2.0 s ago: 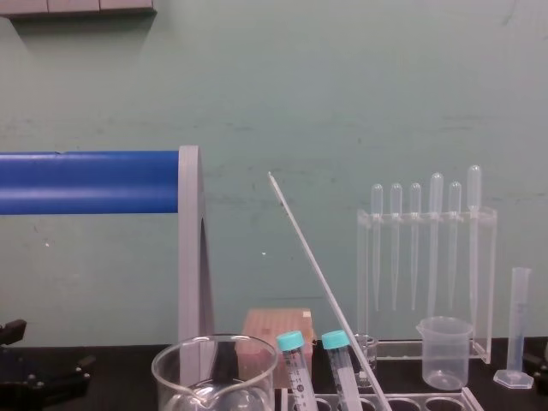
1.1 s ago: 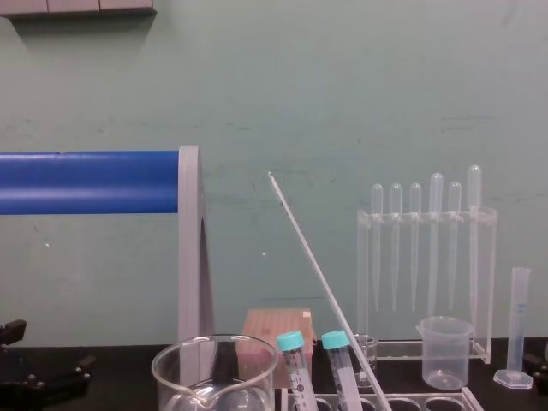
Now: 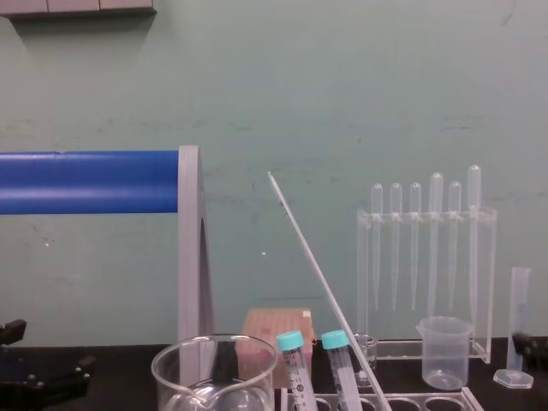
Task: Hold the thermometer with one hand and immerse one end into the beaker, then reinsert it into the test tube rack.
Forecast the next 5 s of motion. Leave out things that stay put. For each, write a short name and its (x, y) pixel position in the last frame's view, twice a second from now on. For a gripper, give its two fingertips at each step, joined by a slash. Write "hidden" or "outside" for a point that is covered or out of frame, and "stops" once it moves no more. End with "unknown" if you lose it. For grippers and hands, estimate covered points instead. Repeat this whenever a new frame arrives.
glass thermometer: (348, 327) (348, 327) (348, 327) (348, 327) (348, 327) (348, 327) (349, 325) (354, 315) (366, 283) (364, 139) (312, 69)
right gripper: (515, 342)/(546, 315) (437, 227)/(482, 218) (323, 233)/(366, 219) (273, 261)/(319, 242) (273, 262)/(316, 243) (282, 257)/(307, 246) (295, 252)/(302, 248) (302, 239)/(309, 236) (326, 191)/(334, 189) (339, 69)/(346, 68) (293, 5)/(301, 5)

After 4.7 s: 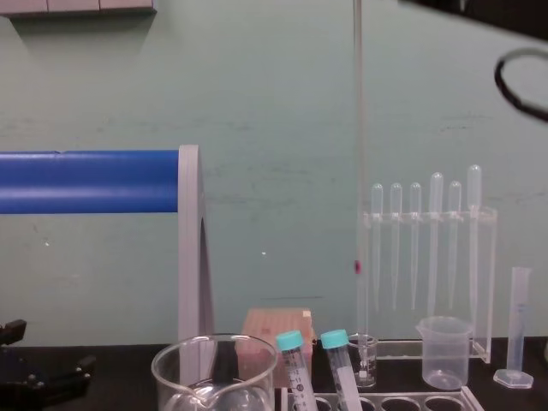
glass thermometer: (359, 51) (281, 81) (204, 111) (203, 171) (202, 231) (202, 280) (204, 282) (201, 281) (202, 286) stops
right gripper: (341, 0)/(348, 0) (262, 8)/(269, 9) (182, 16)/(190, 17) (178, 79)/(186, 79) (174, 142)/(182, 141) (171, 192)/(179, 191) (173, 195)/(181, 193) (170, 195)/(178, 193) (170, 200)/(178, 198) stops

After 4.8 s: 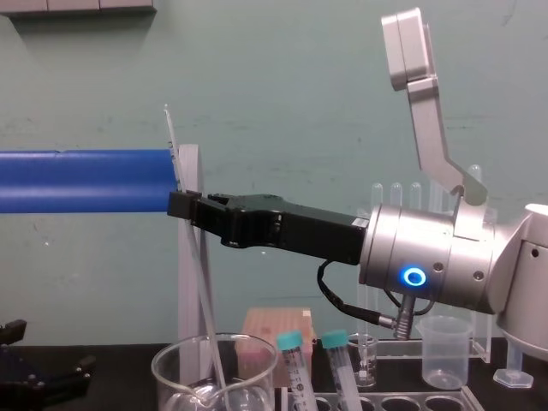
glass thermometer: (203, 289) (200, 287) (197, 285) (194, 283) (194, 284) (195, 285) (196, 285) (197, 284) (234, 190) (280, 73) (371, 98)
right gripper: (170, 205)/(178, 202) (168, 203)/(176, 200) (165, 201)/(174, 199) (163, 199)/(171, 197) (161, 200)/(170, 198) (163, 202)/(172, 199) (165, 201)/(173, 199) (165, 200)/(174, 197) (208, 127)/(216, 125) (261, 36)/(269, 36) (352, 6)/(360, 4)

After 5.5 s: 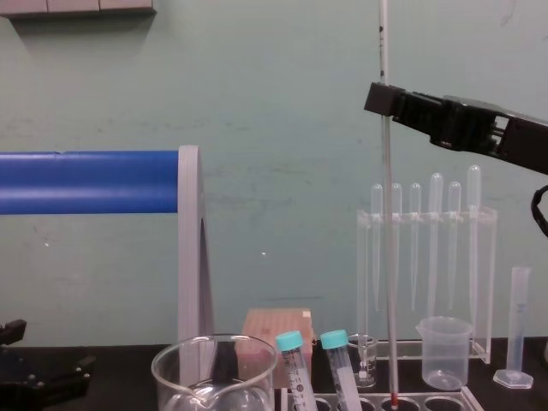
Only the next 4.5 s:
glass thermometer: (388, 196) (396, 200) (402, 231) (393, 278) (382, 302) (382, 301) (367, 325) (367, 332) stops
right gripper: (369, 96)/(377, 95) (376, 104)/(384, 102) (380, 141)/(388, 140) (366, 193)/(373, 192) (350, 218)/(358, 214) (351, 216)/(359, 212) (336, 217)/(362, 206) (354, 202)/(396, 192) (473, 286)/(519, 267) (502, 306)/(546, 284)

